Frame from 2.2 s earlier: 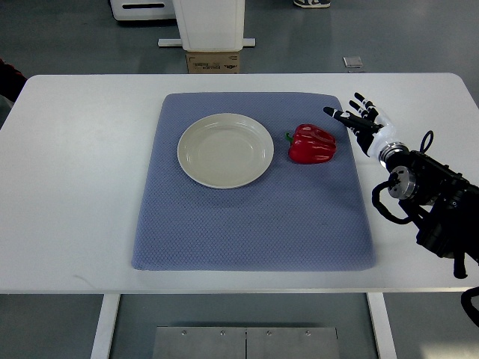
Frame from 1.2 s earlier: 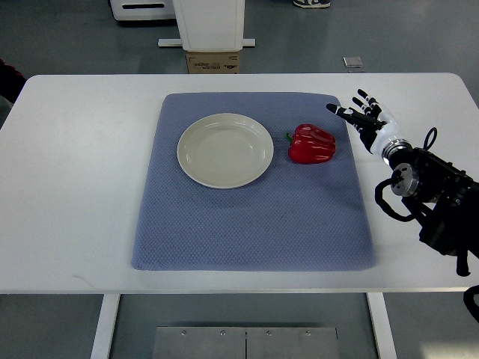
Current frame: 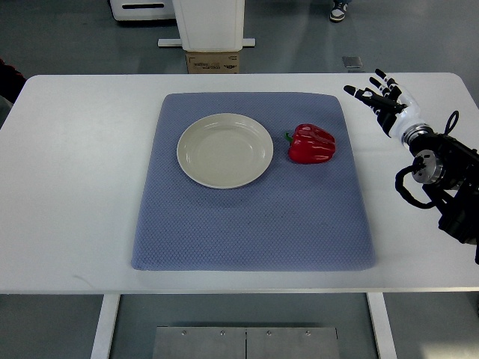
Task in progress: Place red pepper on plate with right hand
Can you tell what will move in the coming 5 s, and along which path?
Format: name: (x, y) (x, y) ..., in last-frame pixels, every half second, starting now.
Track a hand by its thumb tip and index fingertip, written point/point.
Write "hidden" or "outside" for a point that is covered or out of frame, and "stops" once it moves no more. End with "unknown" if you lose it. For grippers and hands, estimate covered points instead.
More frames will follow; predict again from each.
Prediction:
red bell pepper: (311, 144) (311, 144) (311, 144) (311, 144) (311, 144) (311, 144) (311, 144) (311, 144) (311, 143) (309, 134) (277, 124)
five-fingered robot hand: (344, 87)/(376, 70) (338, 86)/(368, 62) (326, 86)/(353, 52) (309, 114)/(321, 64) (300, 144)/(297, 83) (301, 159)/(293, 100) (297, 162)/(289, 107) (295, 160)/(286, 117) (294, 153)/(287, 128) (292, 142)/(286, 119) (259, 132)/(253, 109)

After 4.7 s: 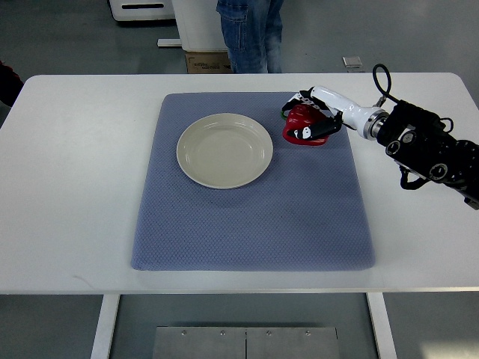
red bell pepper: (305, 125) (262, 123) (234, 123) (221, 130) (225, 145) (231, 154) (236, 159) stops
five-fingered robot hand: (287, 133)/(282, 110) (243, 132)/(237, 108) (215, 134)/(207, 110) (202, 141)/(193, 117) (206, 155)/(197, 131) (214, 167)/(205, 140) (222, 177)/(210, 144) (218, 170)/(207, 134) (246, 146)/(242, 112) (281, 119)/(286, 89) (316, 92)/(330, 65)

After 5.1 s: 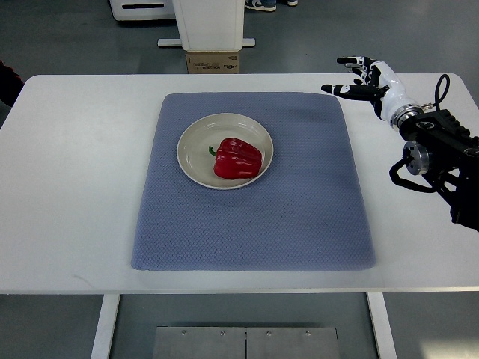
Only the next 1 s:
five-fingered robot hand: (322, 87)/(338, 61) (341, 73)/(359, 55) (349, 73)/(374, 58)

